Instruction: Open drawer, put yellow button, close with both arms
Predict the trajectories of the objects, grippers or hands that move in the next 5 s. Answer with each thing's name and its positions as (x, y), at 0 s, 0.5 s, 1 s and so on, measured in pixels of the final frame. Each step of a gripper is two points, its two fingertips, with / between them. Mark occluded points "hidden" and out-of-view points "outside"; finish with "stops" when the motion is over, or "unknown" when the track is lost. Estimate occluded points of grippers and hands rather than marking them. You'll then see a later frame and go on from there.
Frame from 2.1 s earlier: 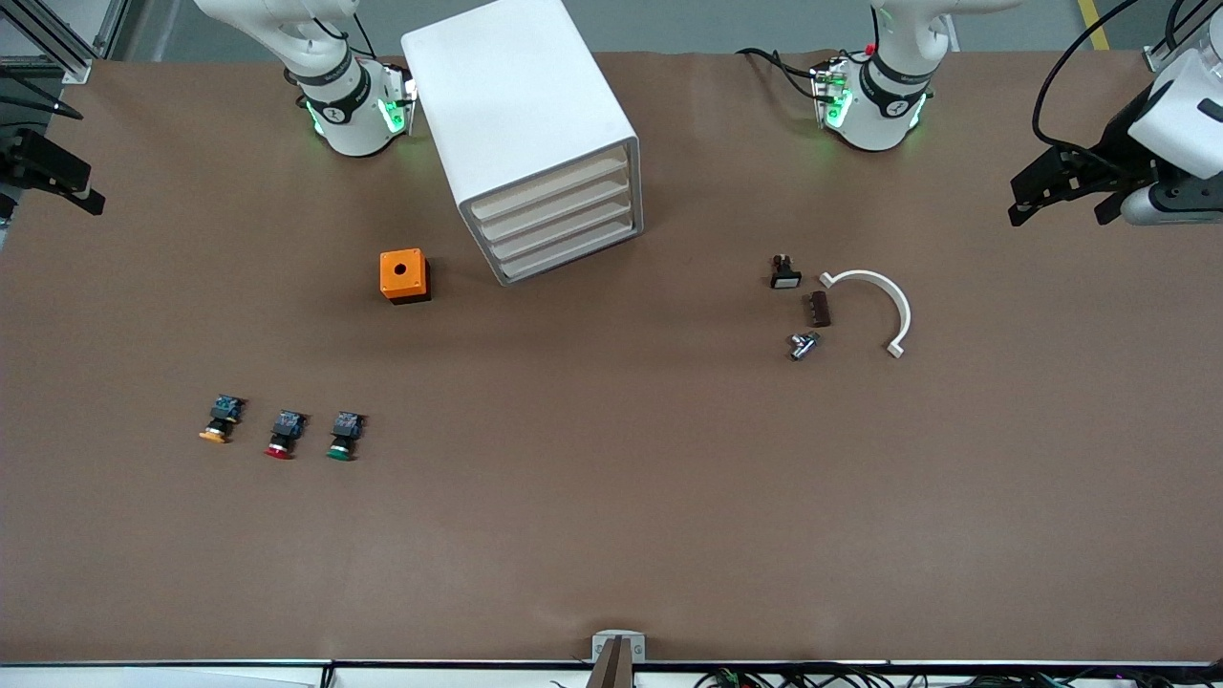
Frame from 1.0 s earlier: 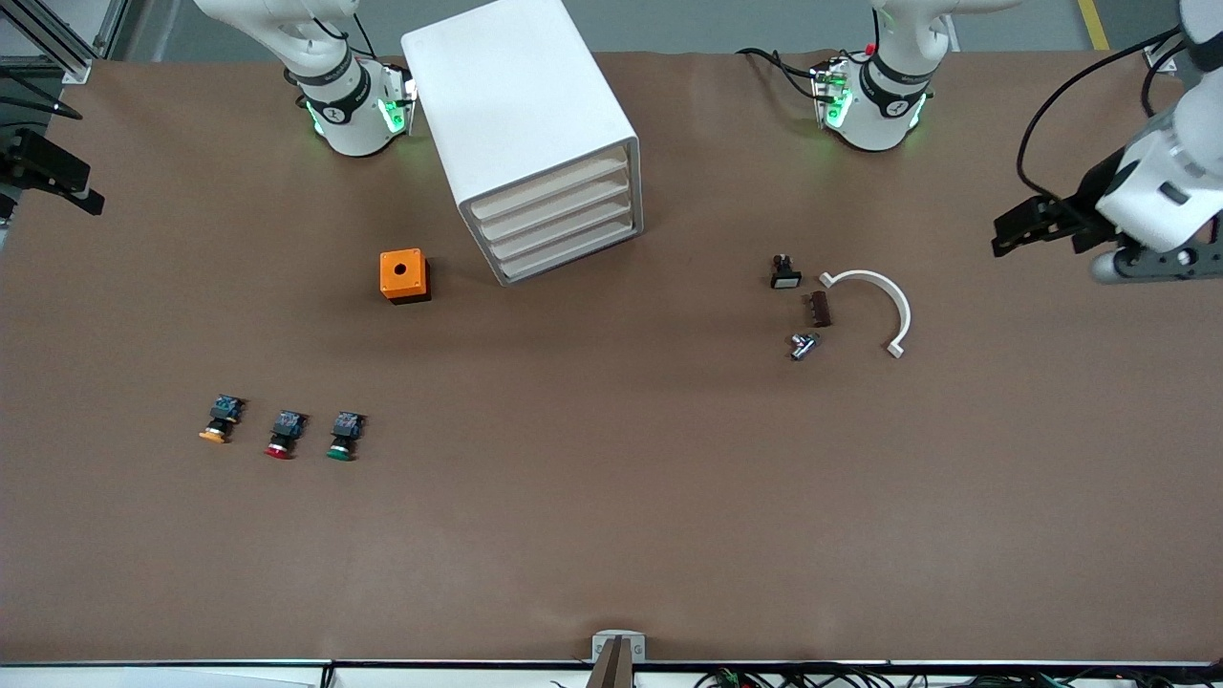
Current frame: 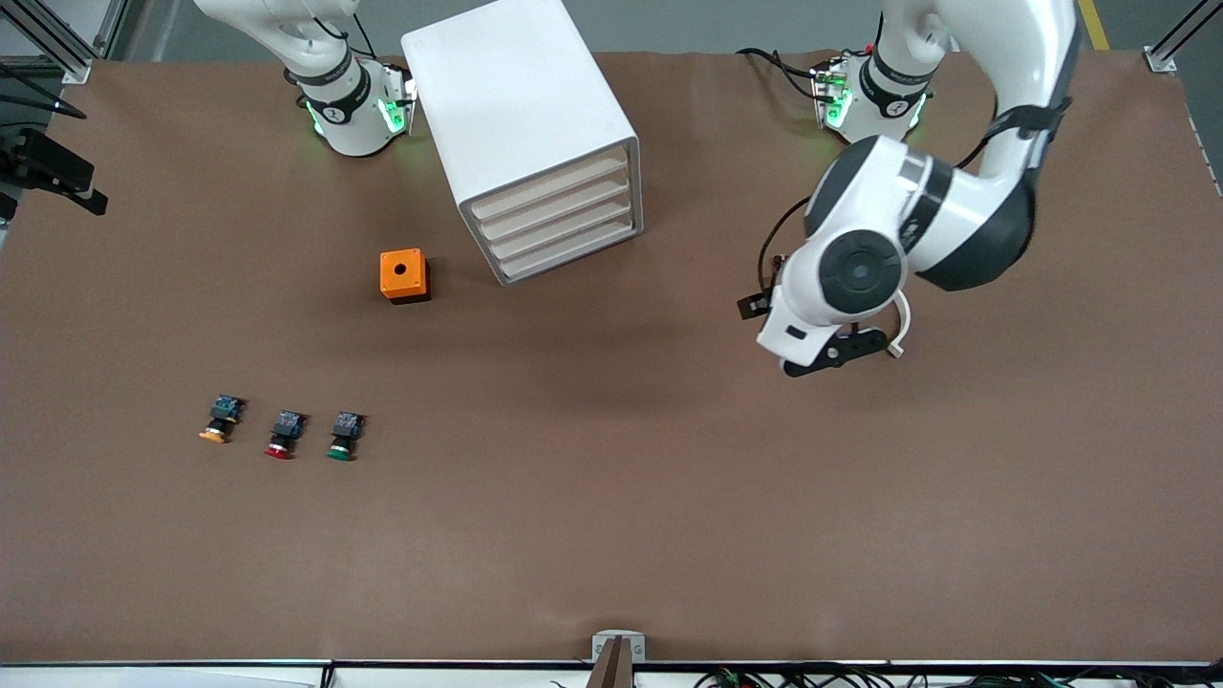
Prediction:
white top drawer: (526, 115) (526, 115) (526, 115) (526, 115) (526, 115) (526, 115) (526, 115) (526, 115) (526, 115) (531, 128) (545, 159)
robot's left gripper: (758, 301)/(817, 281) (694, 300)/(735, 261) (647, 272)/(666, 220) (616, 252)/(626, 203) (610, 245)/(619, 201) (583, 223)/(590, 186) (570, 195)/(574, 168) (561, 168)/(562, 160) (561, 164)/(562, 160) (564, 168)/(564, 164) (585, 203)/(586, 199)
robot's right gripper: (17, 211)/(102, 207) (15, 210)/(100, 207) (17, 209)/(101, 206) (17, 209)/(102, 206) (17, 209)/(101, 206) (15, 208)/(100, 205) (16, 207)/(100, 204) (6, 206)/(91, 204) (63, 280)/(137, 281) (74, 350)/(140, 355) (127, 387)/(183, 394)

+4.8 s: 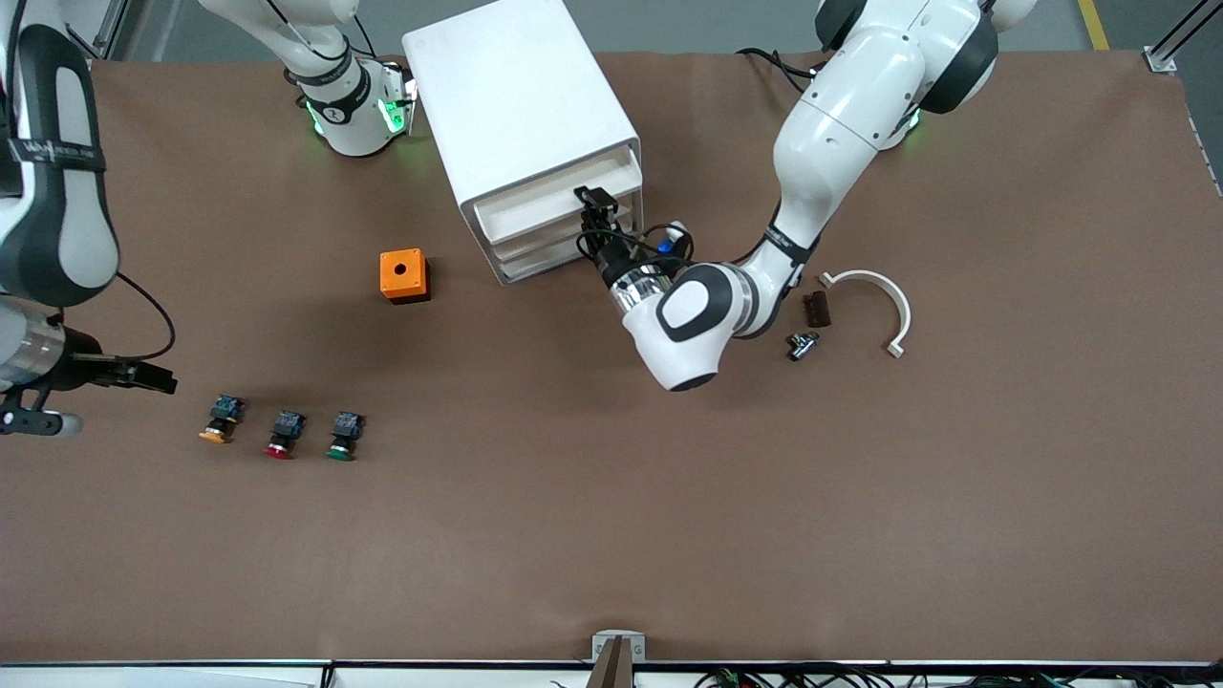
white top drawer: (541, 149) (553, 175) (565, 200) (568, 214) stops
yellow push button: (222, 419) (222, 419) (222, 419) (222, 419) (222, 419) (223, 417) (241, 397) (287, 352) (409, 285) (519, 240) (551, 235)
robot's left gripper: (575, 187)/(575, 183) (595, 220)/(596, 216) (609, 241)/(609, 237) (613, 256)/(615, 246) (612, 283)/(626, 247) (614, 310)/(644, 262) (635, 325)/(673, 279) (646, 356)/(684, 311) stops
robot's right gripper: (108, 380)/(168, 387) (153, 390)/(205, 399) (177, 398)/(225, 408) (191, 401)/(239, 411) (197, 402)/(243, 412) (213, 407)/(233, 411) (210, 392)/(231, 398) (291, 327)/(312, 340) (422, 258)/(442, 276) (530, 220)/(547, 239) (568, 213)/(583, 232)

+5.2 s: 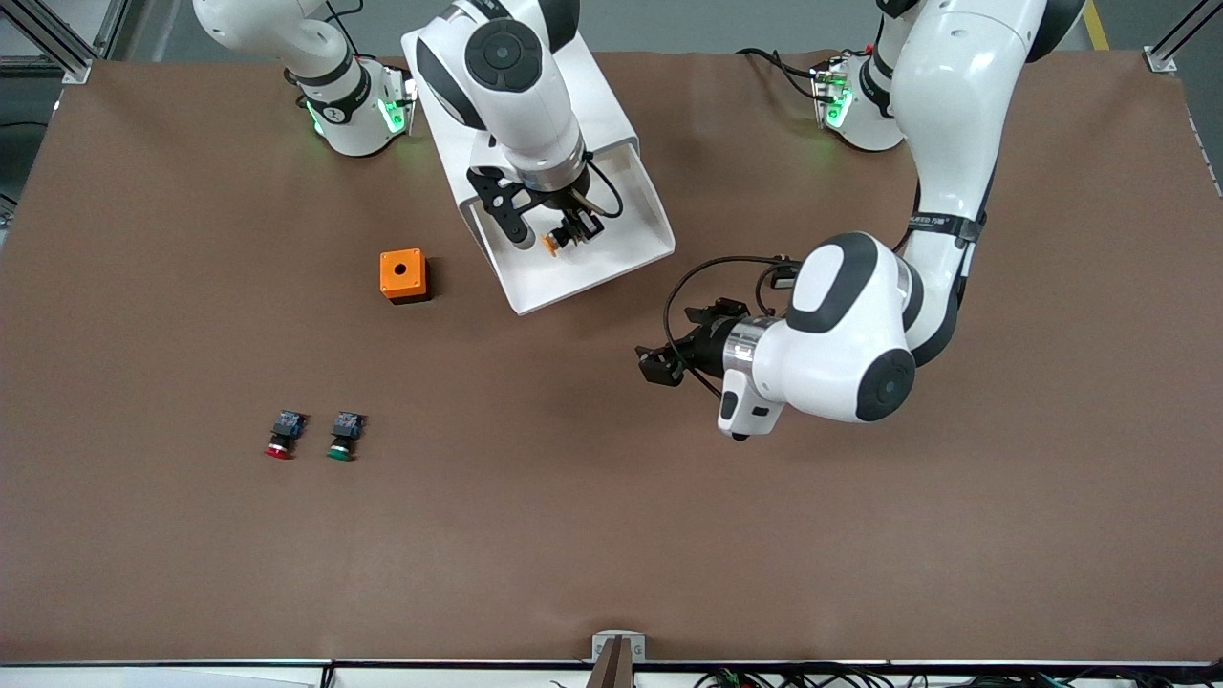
white top drawer: (568, 216) (568, 216) (568, 216) (568, 216) (568, 216) (562, 203) (555, 189) (546, 166) (537, 143) (531, 128) (527, 119)
yellow push button: (566, 233) (571, 239) (577, 241) (575, 241) (577, 241) (569, 229) (561, 215) (550, 194) hidden hidden hidden
robot's left gripper: (641, 351)/(685, 314) (656, 363)/(704, 331) (649, 362)/(701, 336) (637, 356)/(687, 328) (609, 324)/(662, 301) (586, 305)/(637, 281) (572, 284)/(621, 258) (555, 250)/(604, 225) (544, 231)/(592, 206) (534, 216)/(580, 188) (533, 216)/(578, 188)
robot's right gripper: (574, 216)/(588, 235) (576, 221)/(590, 240) (579, 210)/(602, 242) (532, 217)/(577, 254) (337, 263)/(400, 281) (128, 275)/(199, 275) (79, 275)/(155, 275) (68, 278)/(144, 279) (40, 263)/(121, 264) (31, 238)/(110, 238) (37, 222)/(114, 221)

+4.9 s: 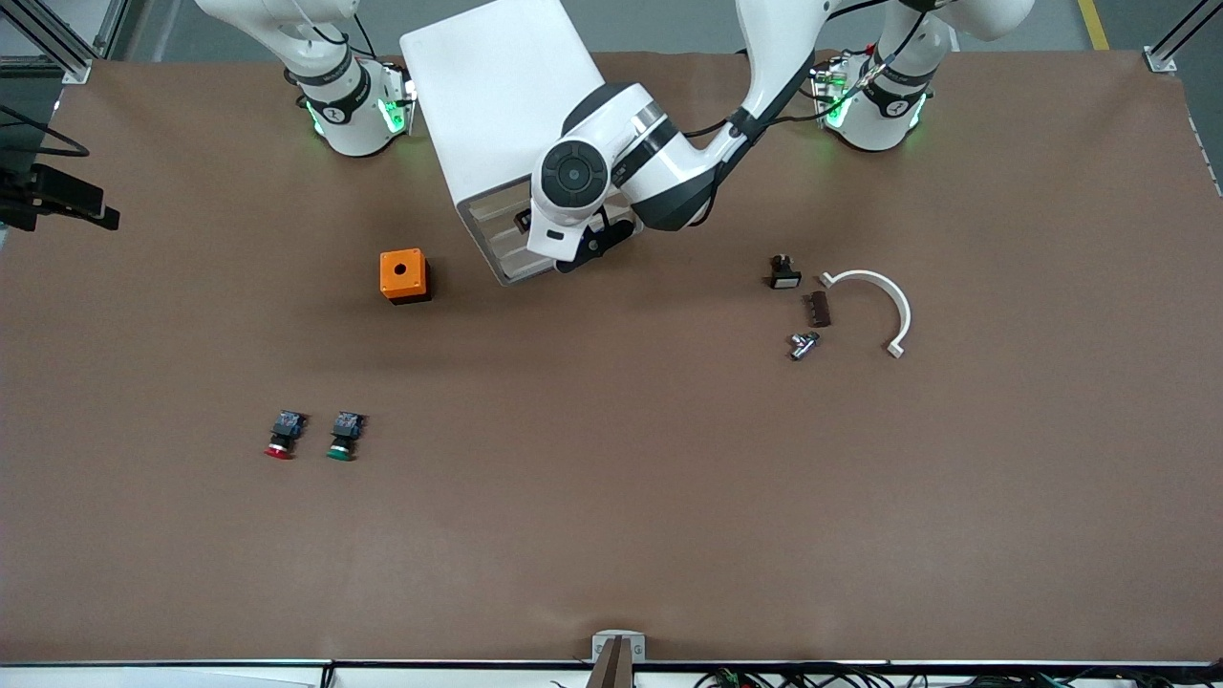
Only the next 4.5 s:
robot's left gripper: (533, 215)/(578, 187) (544, 239)/(590, 210) (611, 292)/(660, 256) (739, 264)/(802, 242) (880, 259)/(949, 250) (920, 248)/(991, 242) (970, 239)/(1040, 237) (994, 213)/(1068, 213) (1018, 194)/(1095, 193) (1013, 196)/(1089, 195)
robot's right gripper: (37, 222)/(114, 221) (38, 209)/(116, 207) (35, 198)/(113, 196) (26, 195)/(104, 194) (20, 191)/(99, 192) stops

